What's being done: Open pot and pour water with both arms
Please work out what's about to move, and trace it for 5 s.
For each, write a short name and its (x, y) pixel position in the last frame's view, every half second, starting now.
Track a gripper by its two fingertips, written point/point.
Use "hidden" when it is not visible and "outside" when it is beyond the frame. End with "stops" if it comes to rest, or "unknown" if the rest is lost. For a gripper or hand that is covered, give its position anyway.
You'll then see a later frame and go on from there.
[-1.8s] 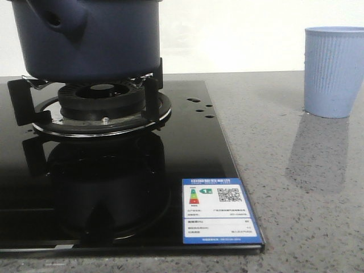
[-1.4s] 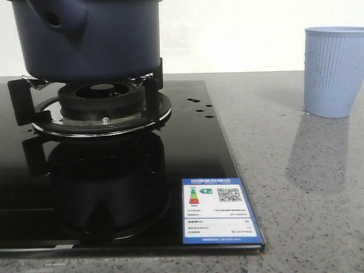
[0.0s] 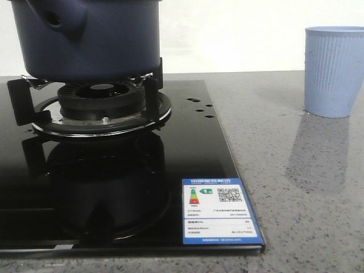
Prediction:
right gripper: outside outside outside outside outside outside outside outside outside (340, 59)/(363, 57) (317, 78)/(363, 76)

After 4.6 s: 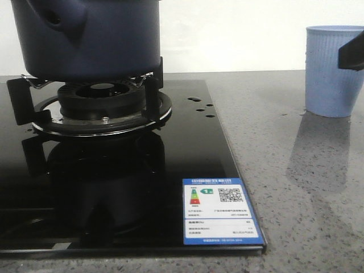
light blue ribbed cup: (334, 71) (334, 71) (334, 71) (336, 70) (333, 60) (316, 21) hidden hidden hidden hidden hidden
right gripper: (340, 59)/(363, 57) (311, 83)/(363, 81) (303, 84)/(362, 83) (307, 85)/(357, 82) (306, 76)/(353, 72) (292, 28)/(340, 27) outside outside outside outside outside

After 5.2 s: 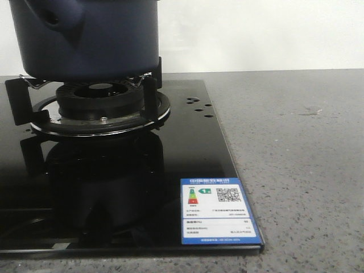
light blue ribbed cup: hidden hidden hidden hidden hidden hidden hidden (328, 13) (327, 3) (343, 0) (327, 0)

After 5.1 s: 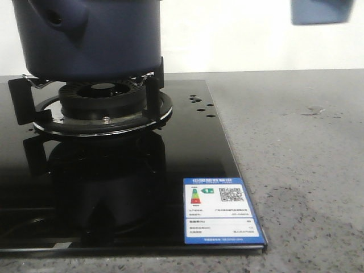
light blue ribbed cup: (322, 0) (342, 13) (353, 39) (351, 68) (350, 72) stops
right gripper: outside outside (336, 53)/(363, 50) (333, 85)/(363, 81) (329, 89)/(363, 84) (326, 90)/(363, 85) outside outside outside outside outside

